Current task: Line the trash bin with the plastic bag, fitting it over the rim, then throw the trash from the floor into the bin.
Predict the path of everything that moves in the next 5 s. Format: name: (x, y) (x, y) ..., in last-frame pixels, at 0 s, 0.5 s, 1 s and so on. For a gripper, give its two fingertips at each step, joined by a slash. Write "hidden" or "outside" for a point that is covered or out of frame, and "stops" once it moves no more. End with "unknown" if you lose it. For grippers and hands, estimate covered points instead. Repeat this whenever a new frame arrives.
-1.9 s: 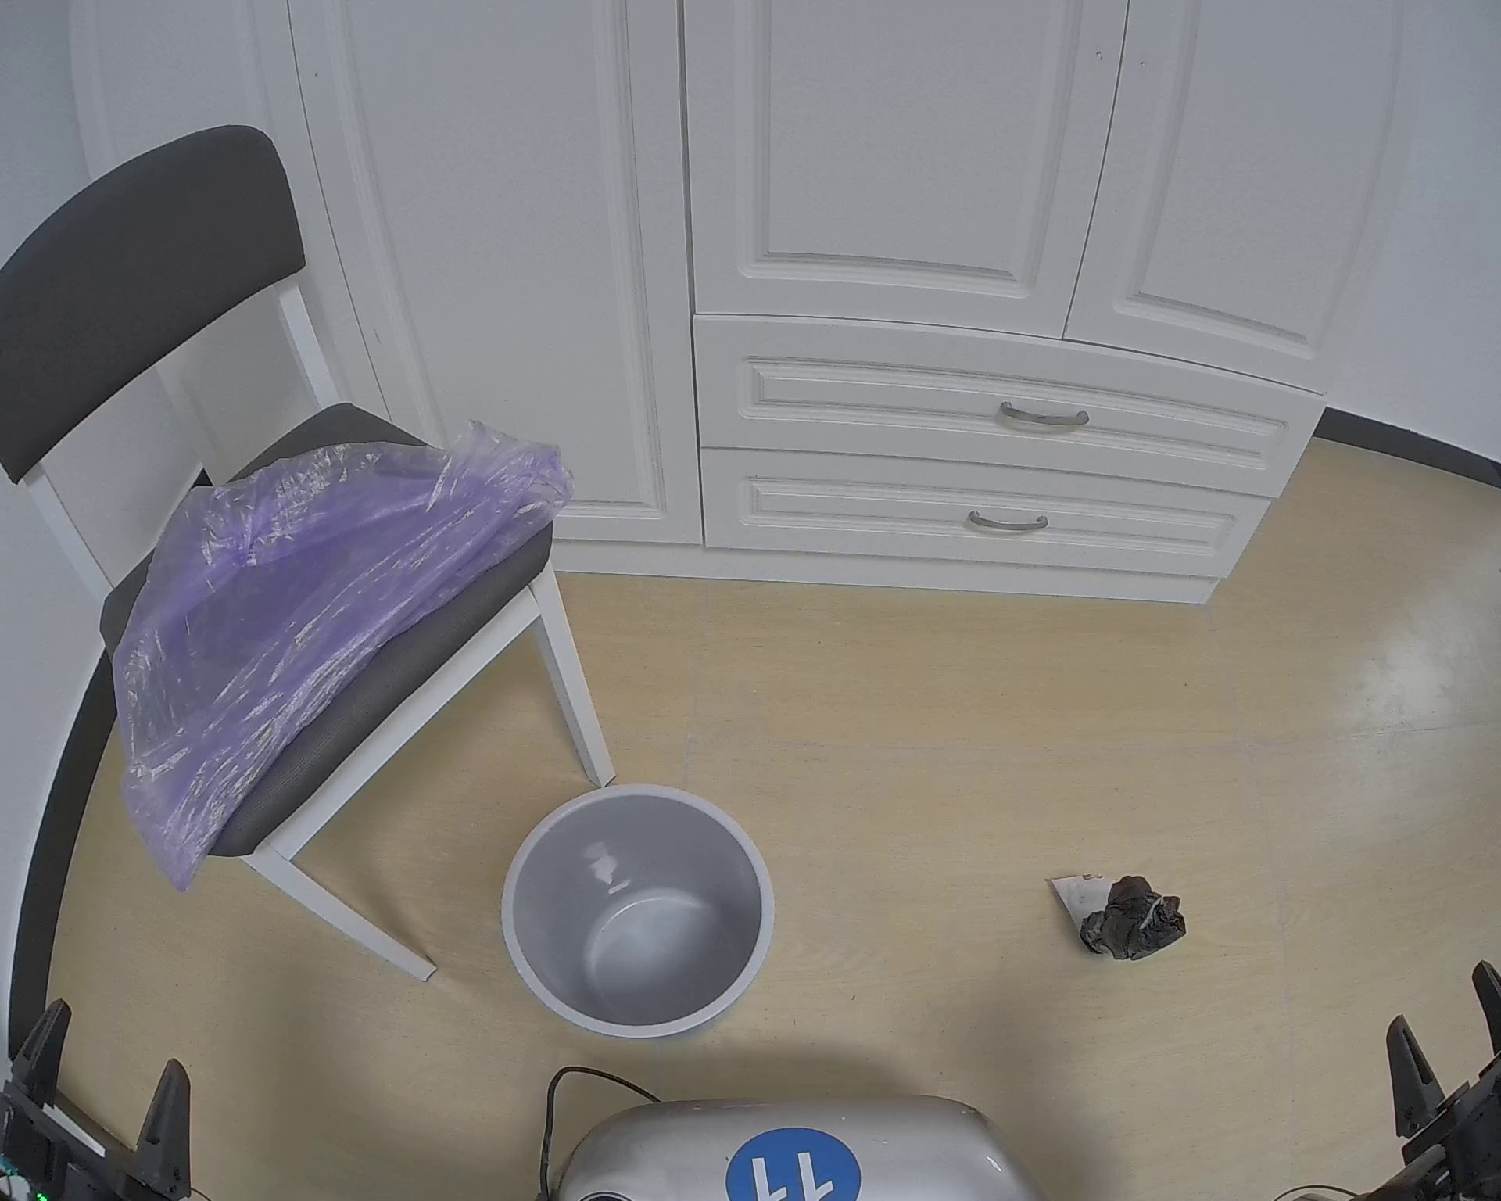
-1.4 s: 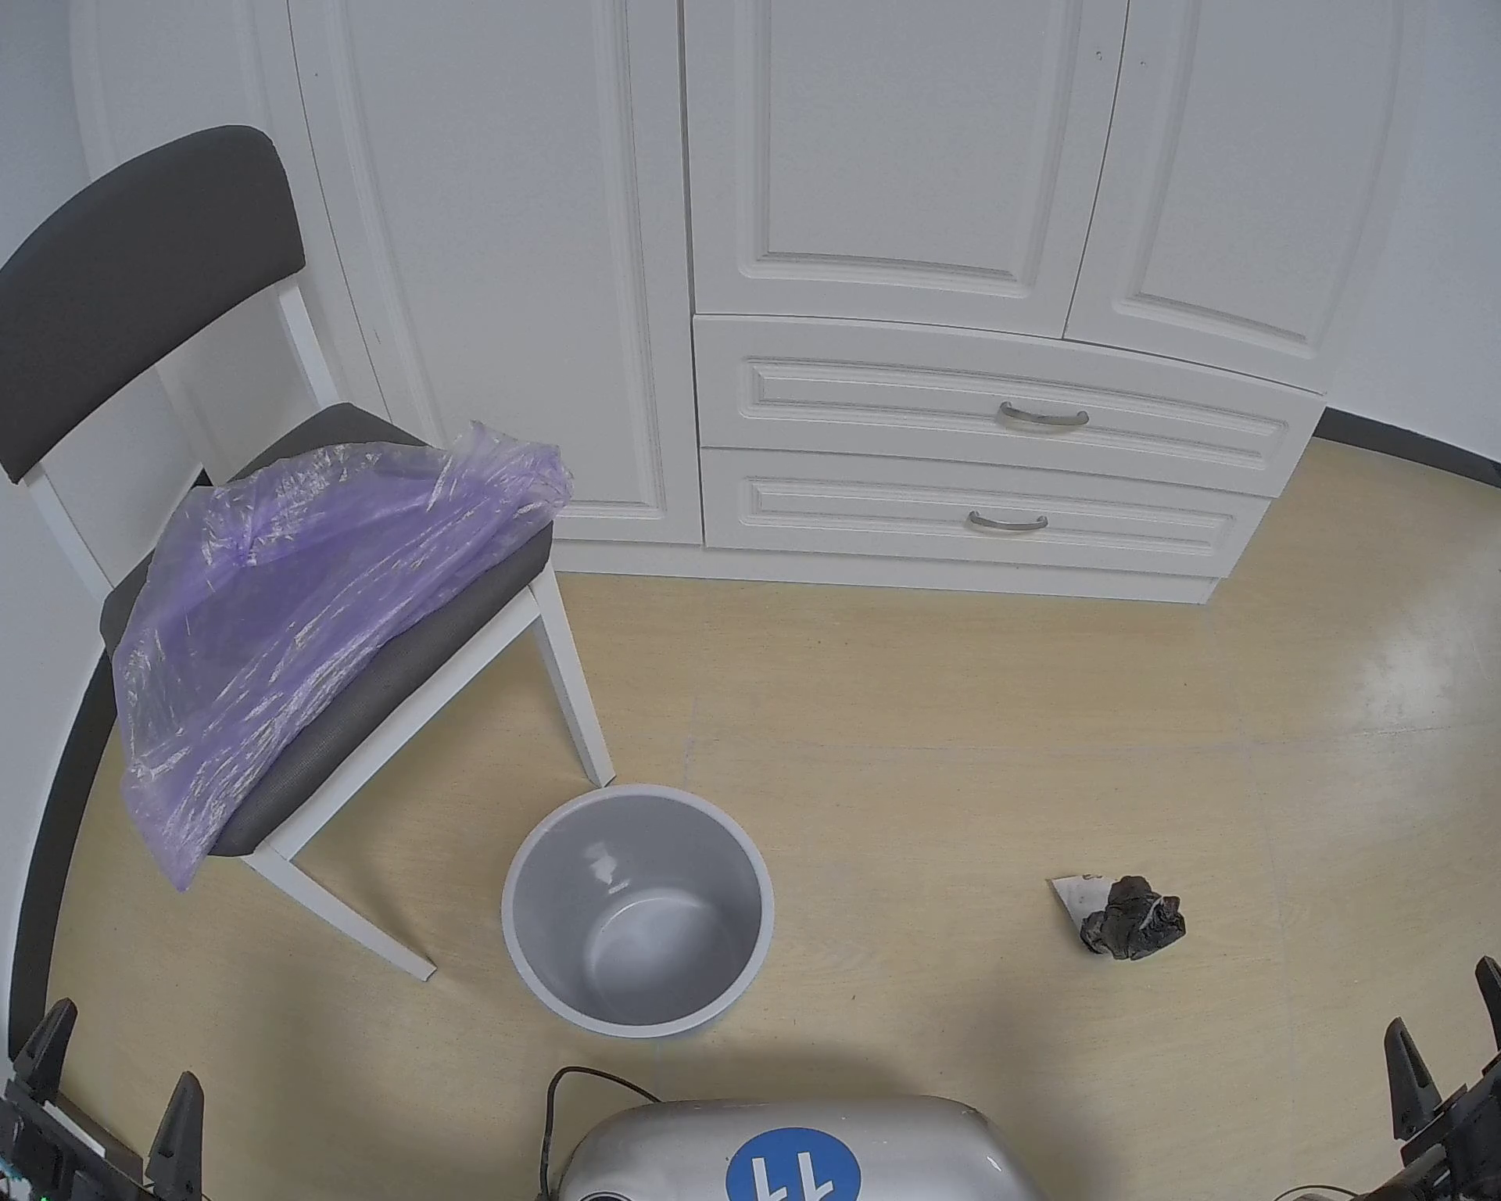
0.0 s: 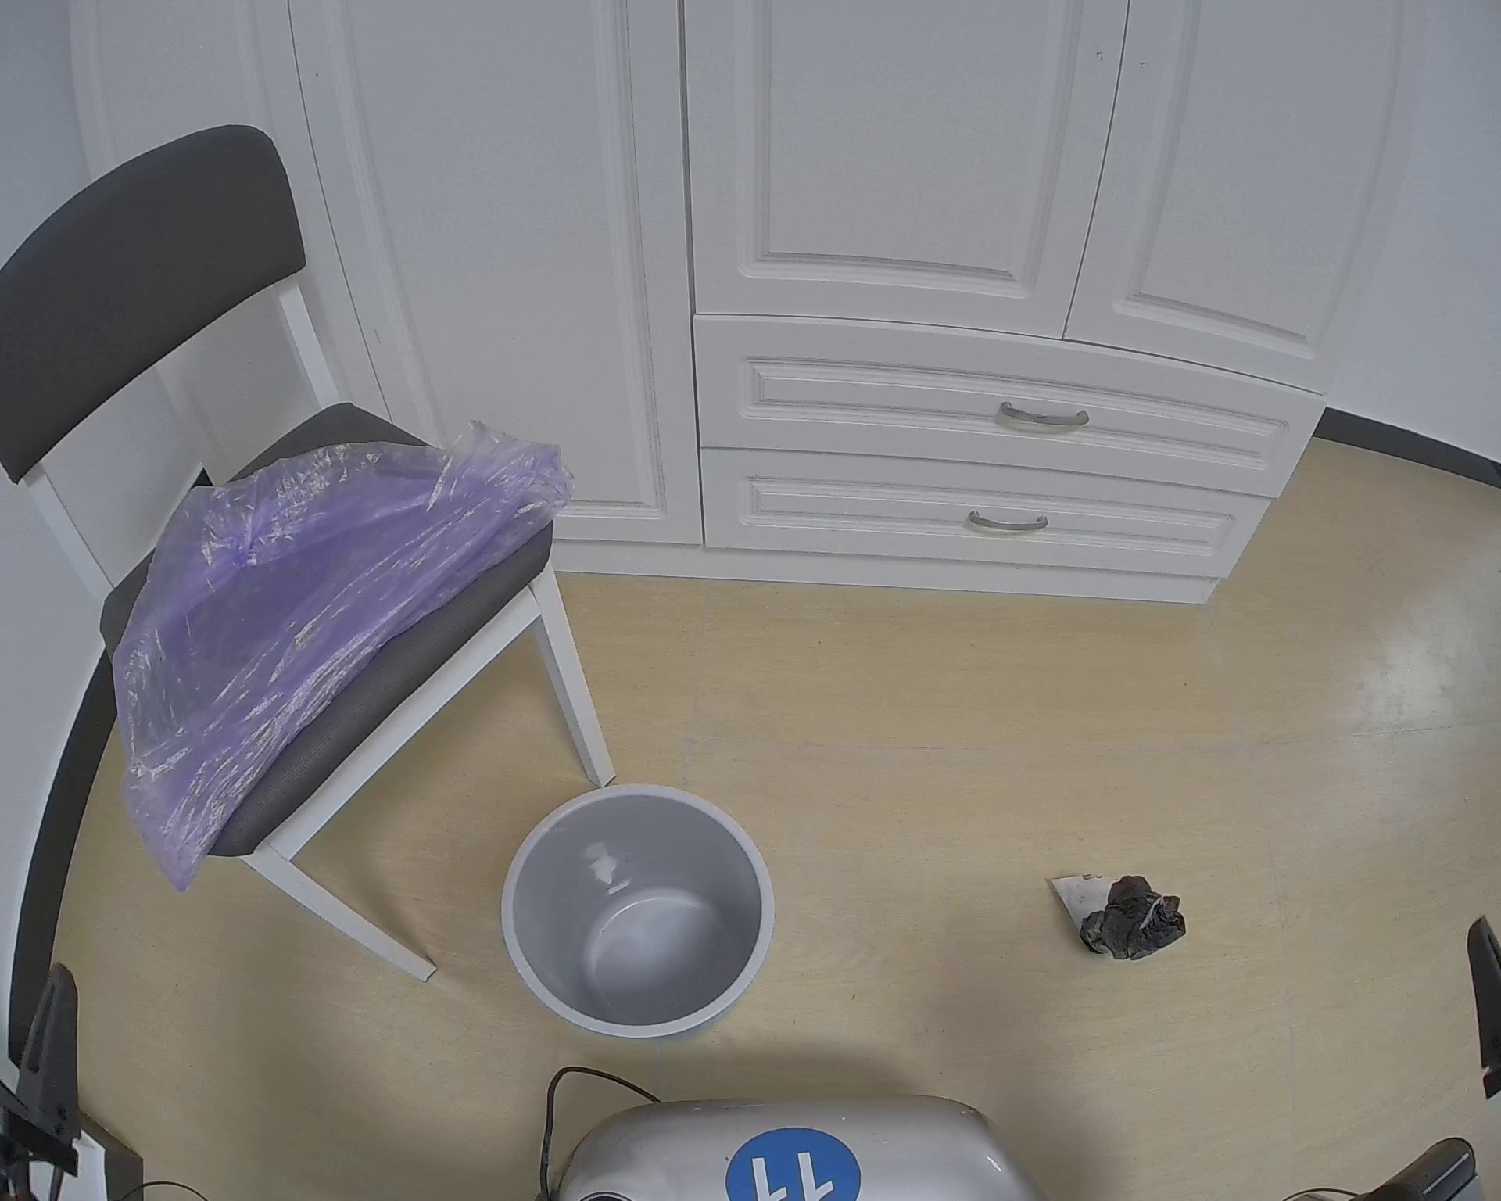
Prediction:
purple plastic bag: (300, 605) (300, 605) (300, 604) (299, 598) (294, 585) (291, 582) (291, 582) (291, 582) (296, 570) (301, 558) (303, 553)
robot's left gripper: outside/(62, 967) (43, 805)/(161, 855) (84, 743)/(196, 781) (81, 785)/(182, 818) (38, 748)/(131, 760) (34, 722)/(121, 724) (56, 768)/(145, 791) (54, 789)/(142, 817) (40, 757)/(127, 783) (18, 715)/(105, 729) (33, 715)/(118, 723)
robot's right gripper: (1478, 923)/outside outside (1439, 576)/outside (1371, 621)/(1447, 633) (1351, 620)/(1428, 637) (1349, 620)/(1426, 638) (1340, 651)/(1419, 663) (1331, 667)/(1412, 676) stops

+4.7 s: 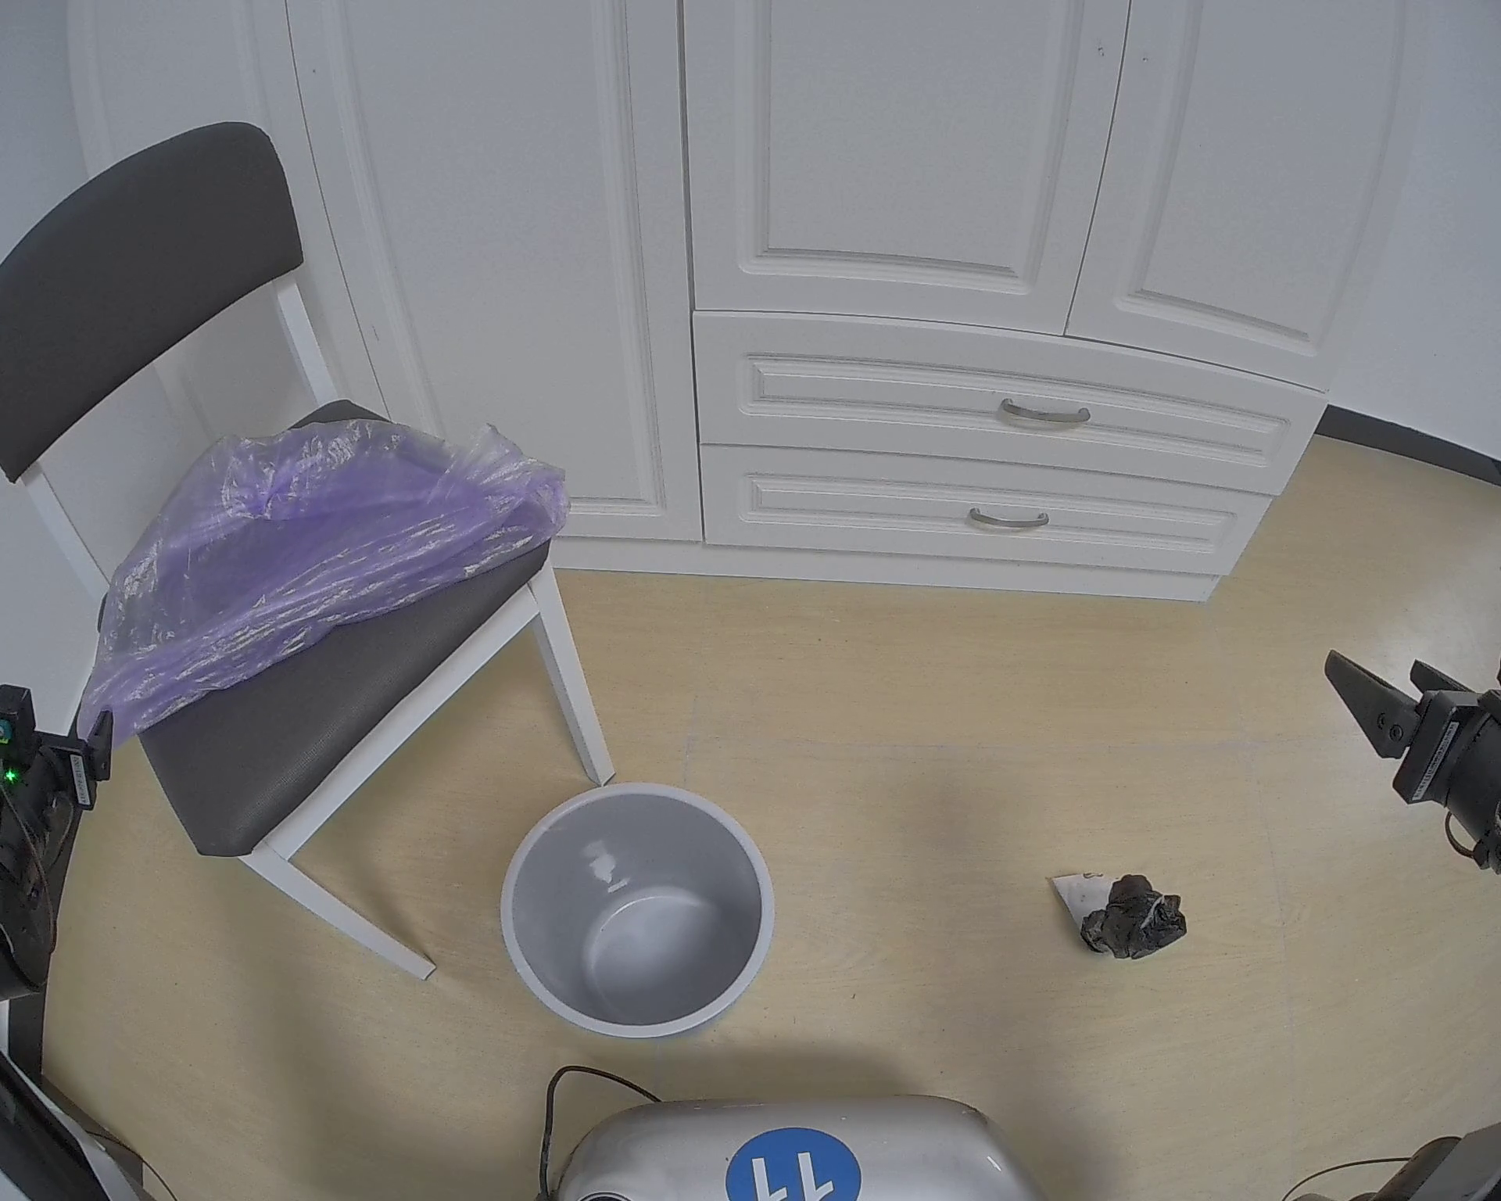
purple plastic bag: (303, 554) (303, 552) (301, 552) (304, 544) (316, 528) (315, 528) (309, 533) (289, 548) (297, 546) (311, 533) (320, 526)
robot's left gripper: (17, 699)/(103, 713) (37, 718)/(120, 725) (21, 721)/(100, 726) (51, 713)/(124, 700) (48, 672)/(115, 644) (38, 660)/(101, 626) (33, 676)/(95, 647) (56, 672)/(68, 667) (72, 668)/(75, 667) (68, 615)/(72, 614) (73, 521)/(76, 521)
robot's right gripper: (1333, 661)/(1414, 670) (1333, 662)/(1414, 671) (1334, 662)/(1414, 671) (1334, 662)/(1414, 670) (1331, 665)/(1412, 672) (1331, 664)/(1412, 671) (1331, 665)/(1411, 673) (1330, 666)/(1411, 673) (1329, 668)/(1412, 671) (1325, 659)/(1417, 648) (1286, 701)/(1387, 674)

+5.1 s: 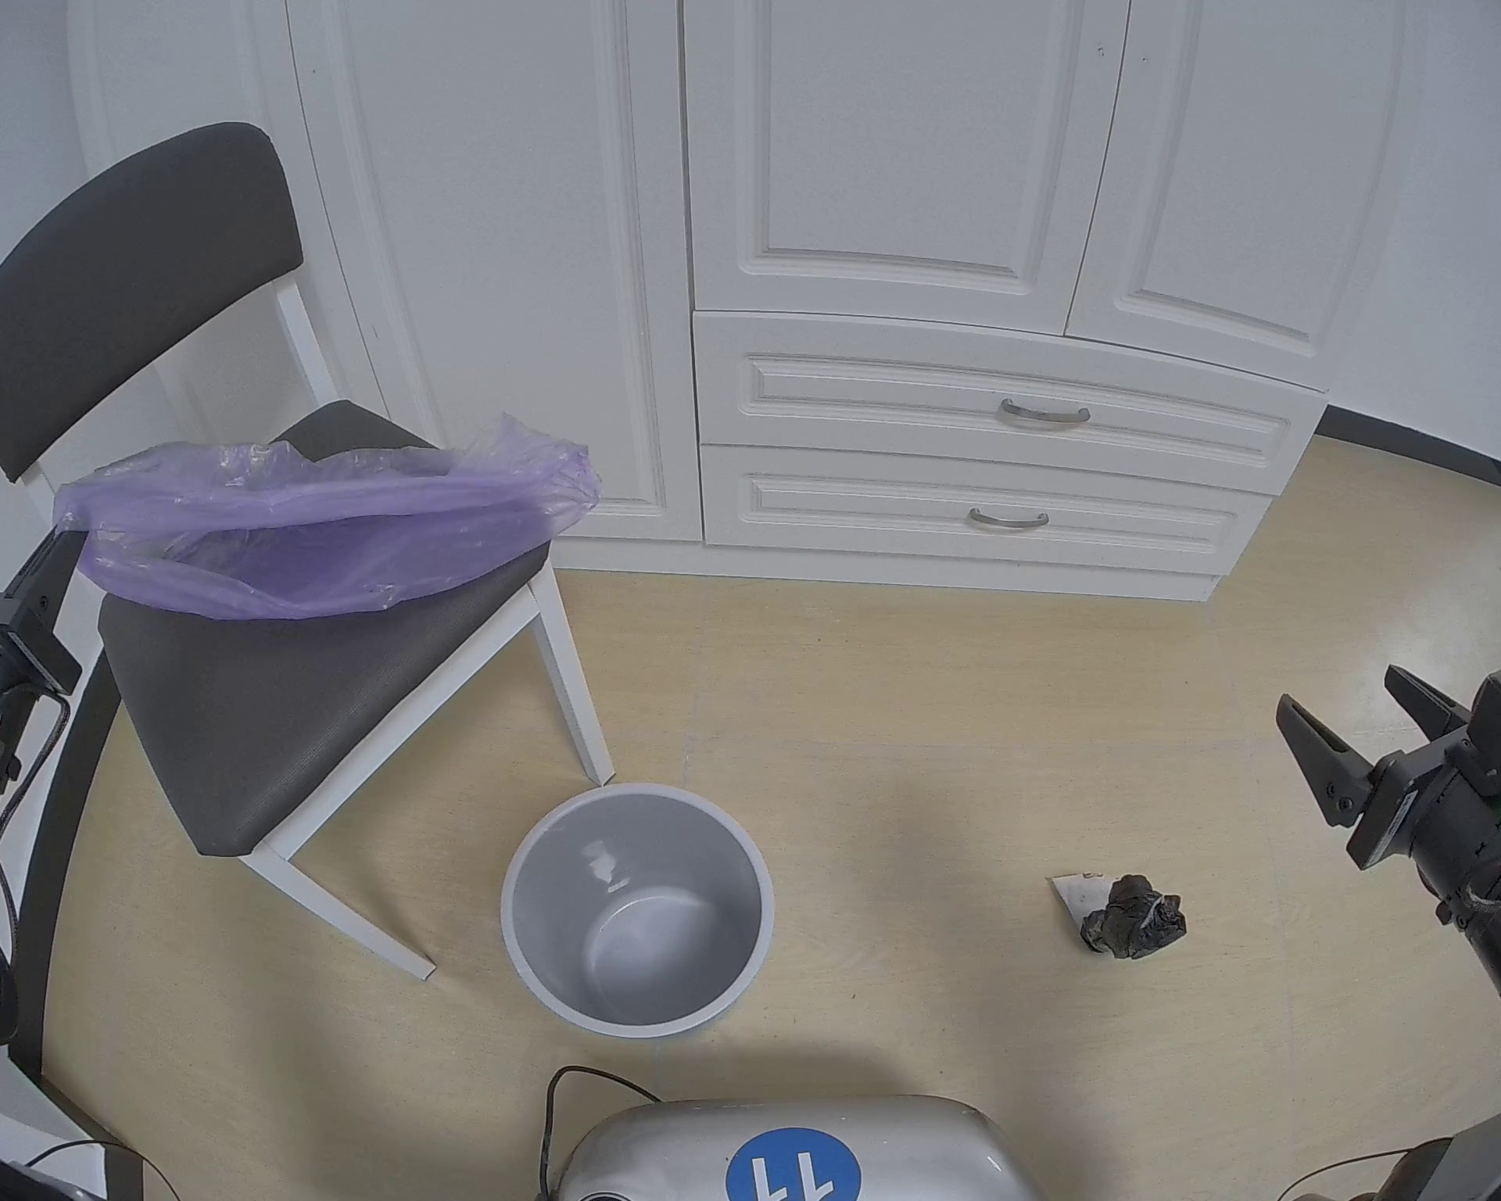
purple plastic bag: (321, 525) (324, 554) (361, 589) (388, 612) (377, 626) (386, 708) (393, 734) (396, 711) (429, 659) (445, 634) (435, 607)
robot's left gripper: (76, 517)/(80, 517) (95, 509)/(98, 510) (148, 497)/(152, 498) (231, 524)/(234, 524) (194, 393)/(195, 392) (195, 394)/(195, 392) (185, 355)/(185, 352) (202, 325)/(202, 322) (235, 321)/(236, 318) (243, 301)/(244, 299) (240, 274)/(240, 271)
robot's right gripper: (1286, 705)/(1388, 676) (1253, 766)/(1358, 722) (1245, 697)/(1358, 648) (1131, 686)/(1254, 642) (932, 789)/(1068, 748) (889, 849)/(1025, 804) (822, 1014)/(952, 951) (770, 1014)/(903, 969) (717, 944)/(849, 916) (718, 941)/(849, 909) (715, 870)/(850, 858)

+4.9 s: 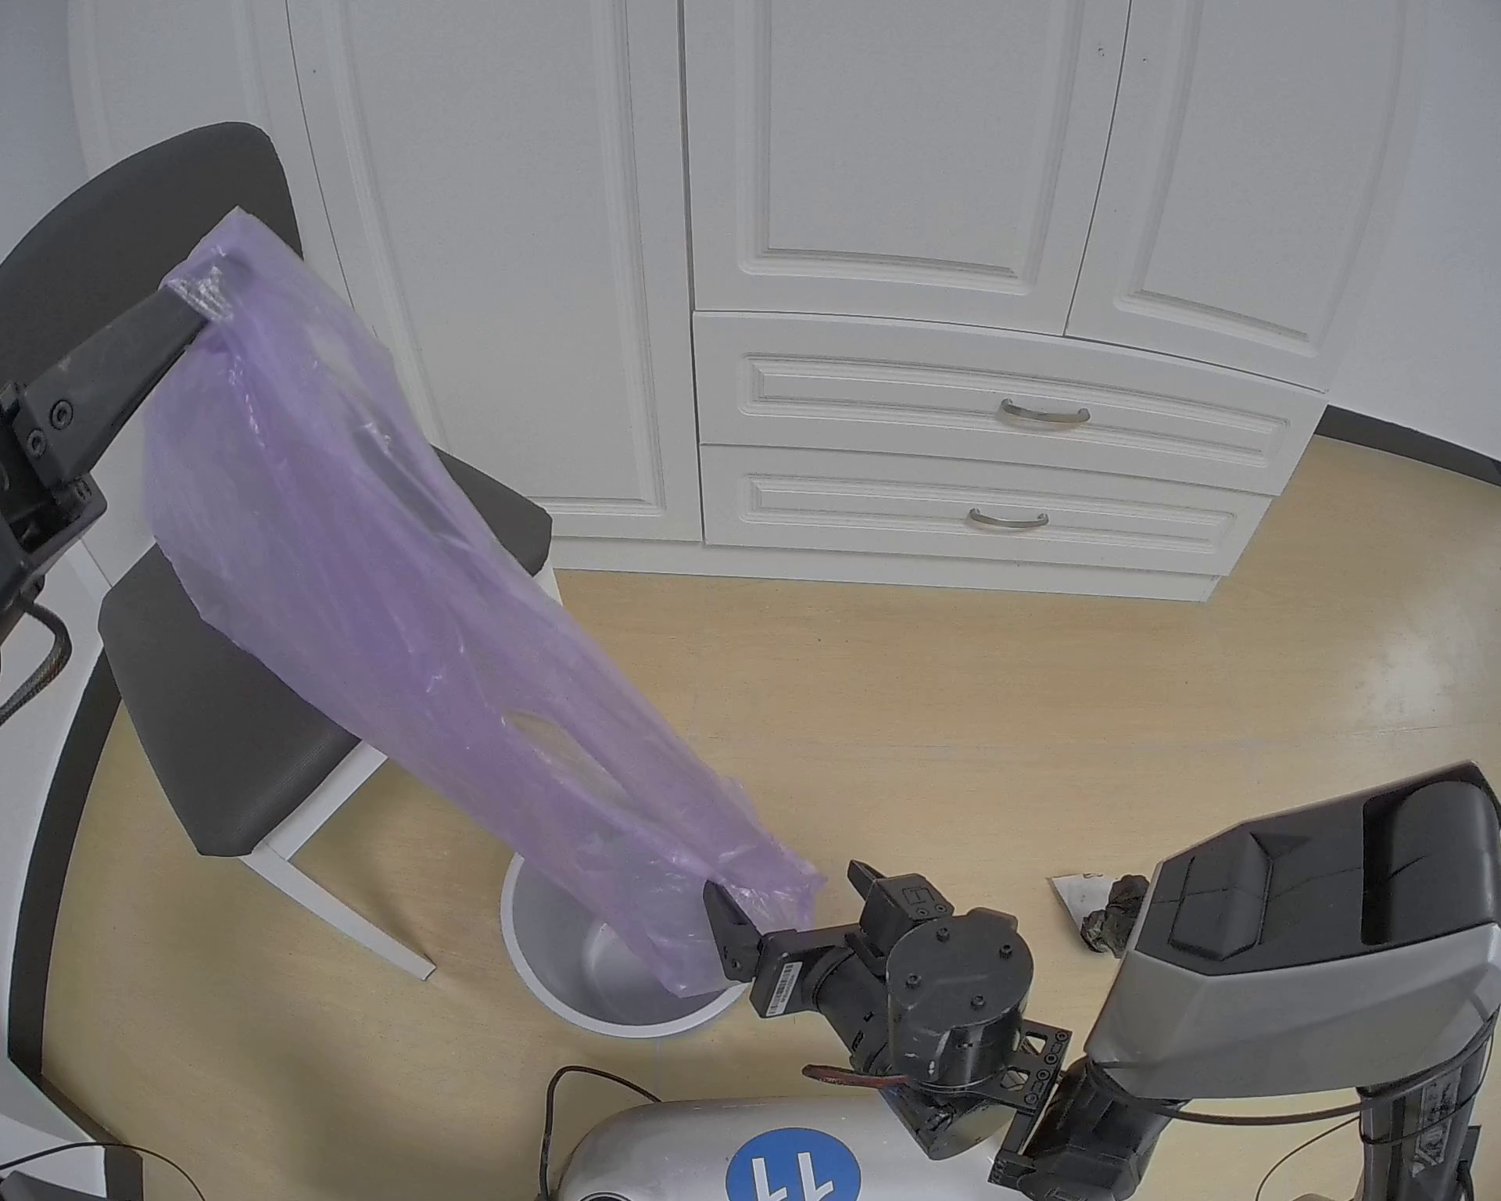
purple plastic bag: (436, 605) (429, 612) (432, 605) (411, 570) (412, 570) (411, 569) (414, 566) (417, 563) (537, 640) (656, 717) (750, 765)
robot's left gripper: (236, 269)/(236, 265) (242, 276)/(242, 272) (230, 266)/(230, 262) (163, 153)/(159, 146) (164, 153)/(161, 147) (160, 146)/(156, 139) (156, 139)/(151, 133) (161, 144)/(158, 137) (214, 195)/(211, 189) (381, 464)/(384, 465) (433, 664)/(438, 668)
robot's right gripper: (717, 884)/(852, 869) (720, 856)/(853, 849) (719, 856)/(833, 860) (749, 863)/(853, 872) (746, 857)/(851, 867) (743, 868)/(849, 877) (737, 877)/(843, 884) (785, 875)/(807, 876) (808, 863)/(814, 863) (924, 757)/(931, 754) (1045, 633)/(1052, 631)

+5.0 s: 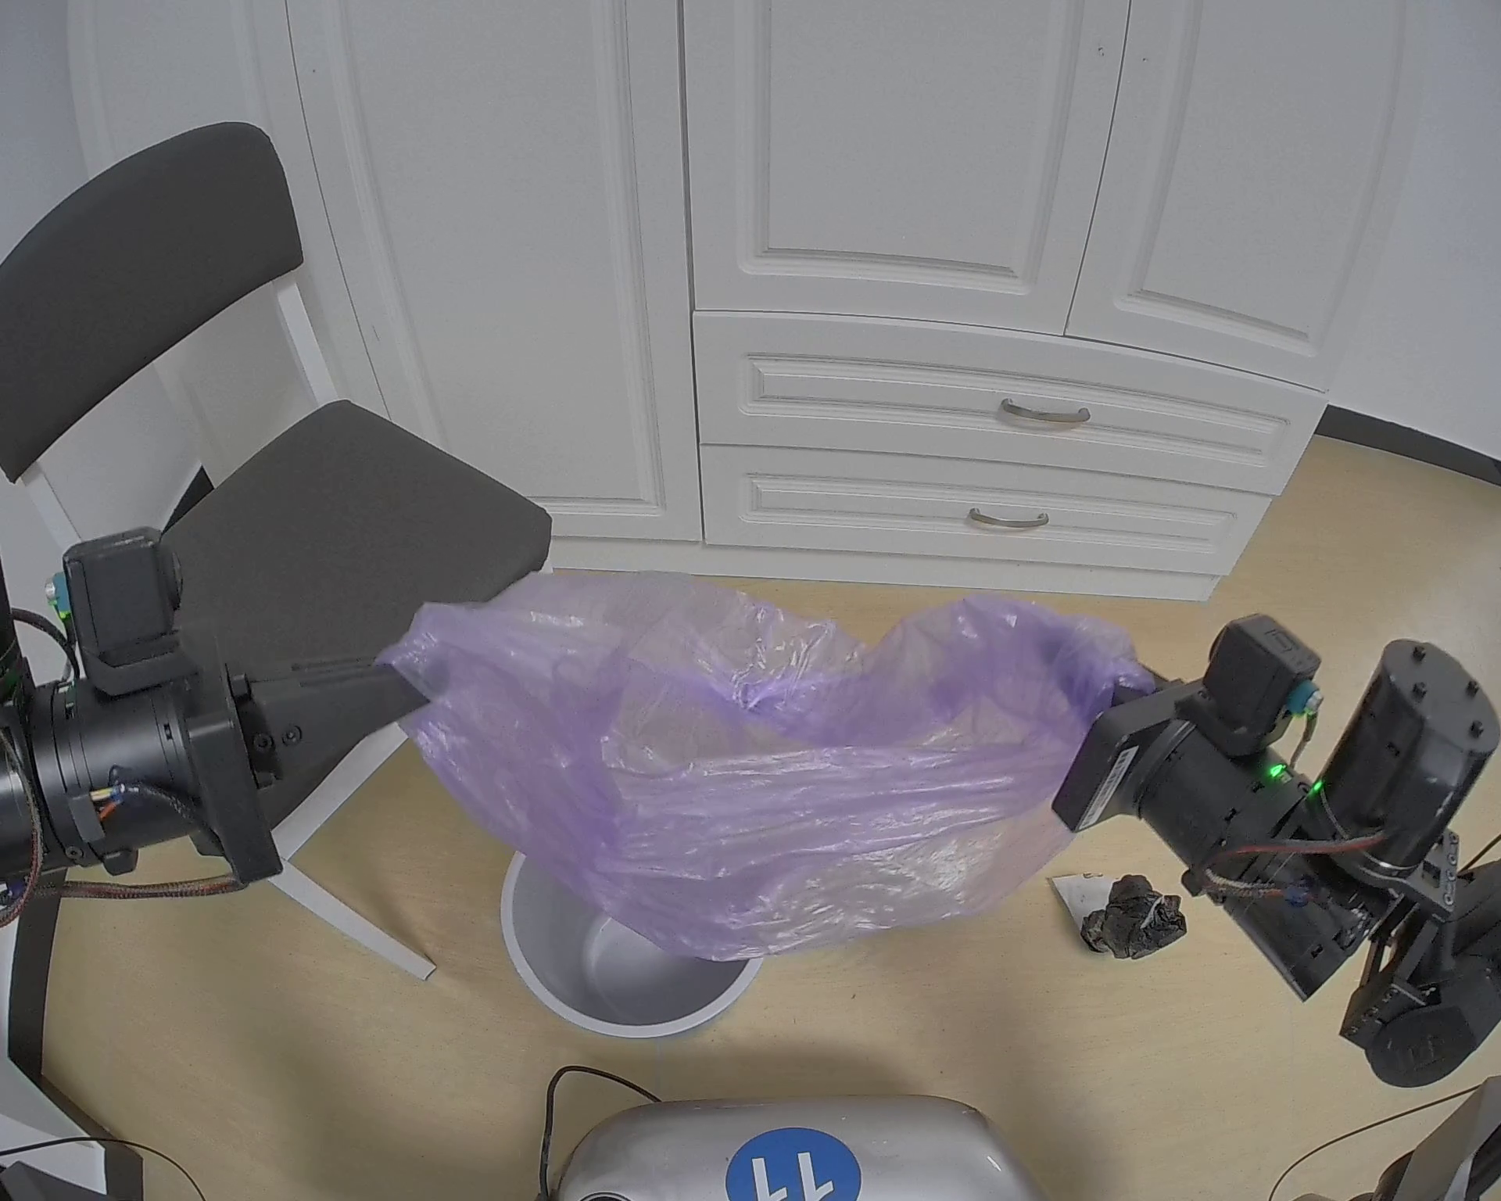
purple plastic bag: (750, 765) (761, 726) (758, 719) (746, 732) (734, 746) (732, 746) (728, 753) (735, 768) (757, 819) (768, 857) (781, 894)
robot's left gripper: (433, 664)/(438, 668) (364, 708)/(370, 712) (246, 629)/(252, 632) (225, 626)/(231, 630) (229, 634)/(235, 637) (231, 635)/(237, 638) (232, 637)/(238, 640) (235, 644)/(241, 648) (288, 677)/(294, 682) (359, 692)/(366, 698) (432, 711)/(439, 718)
robot's right gripper: (1045, 633)/(1052, 631) (1093, 510)/(1101, 511) (1106, 589)/(1115, 588) (1131, 692)/(1140, 690) (1161, 737)/(1169, 734) (1177, 746)/(1185, 743) (1186, 760)/(1194, 757) (1191, 769)/(1199, 765) (1176, 767)/(1183, 763) (1132, 769)/(1140, 765) (1102, 801)/(1111, 796)

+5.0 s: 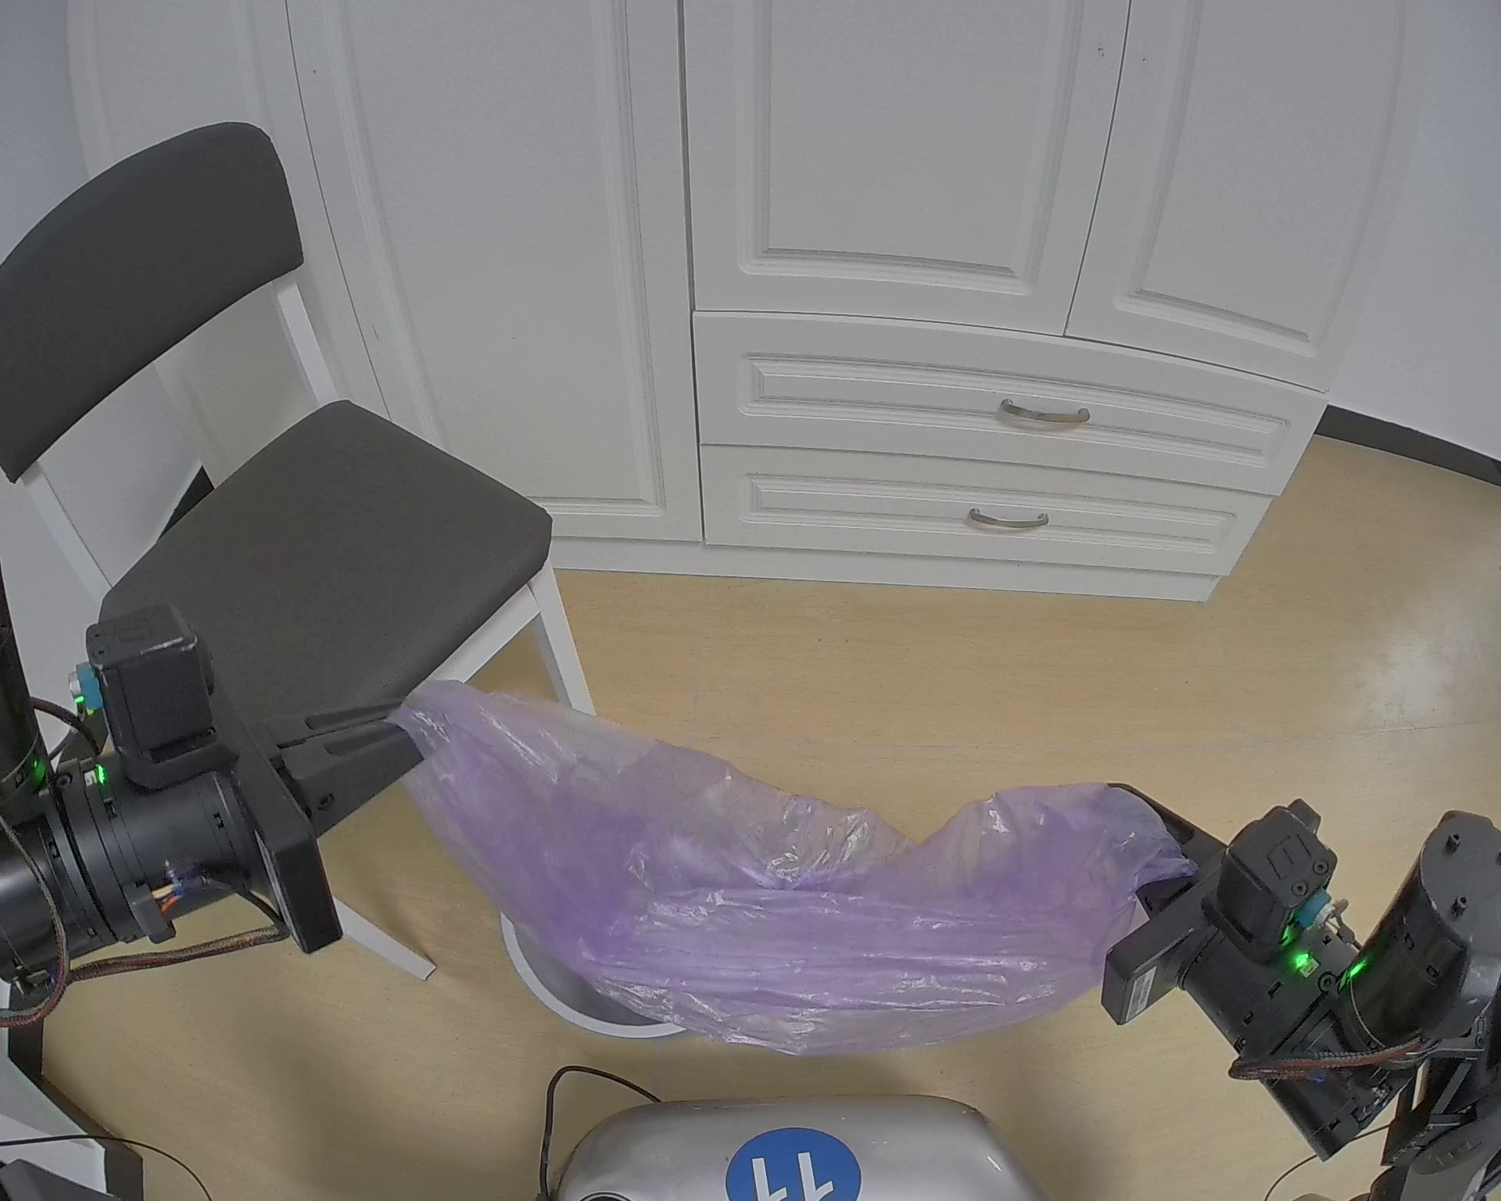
purple plastic bag: (781, 894) (783, 927) (797, 952) (746, 923) (694, 894) (661, 864) (640, 861) (643, 887) (643, 900) (646, 903) (652, 915)
robot's left gripper: (432, 711)/(439, 718) (500, 726)/(507, 732) (603, 767)/(611, 775) (579, 710)/(588, 716) (577, 657)/(586, 661) (603, 696)/(611, 698) (630, 739)/(637, 740) (639, 764)/(646, 765) (671, 791)/(678, 792) (701, 813)/(709, 813) (696, 858)/(703, 859)
robot's right gripper: (1102, 801)/(1111, 796) (1071, 840)/(1079, 833) (1049, 872)/(1057, 865) (979, 755)/(988, 749) (883, 773)/(892, 770) (794, 736)/(802, 738) (744, 770)/(750, 772) (734, 800)/(740, 802) (708, 851)/(714, 853) (737, 839)/(742, 840) (750, 822)/(756, 824)

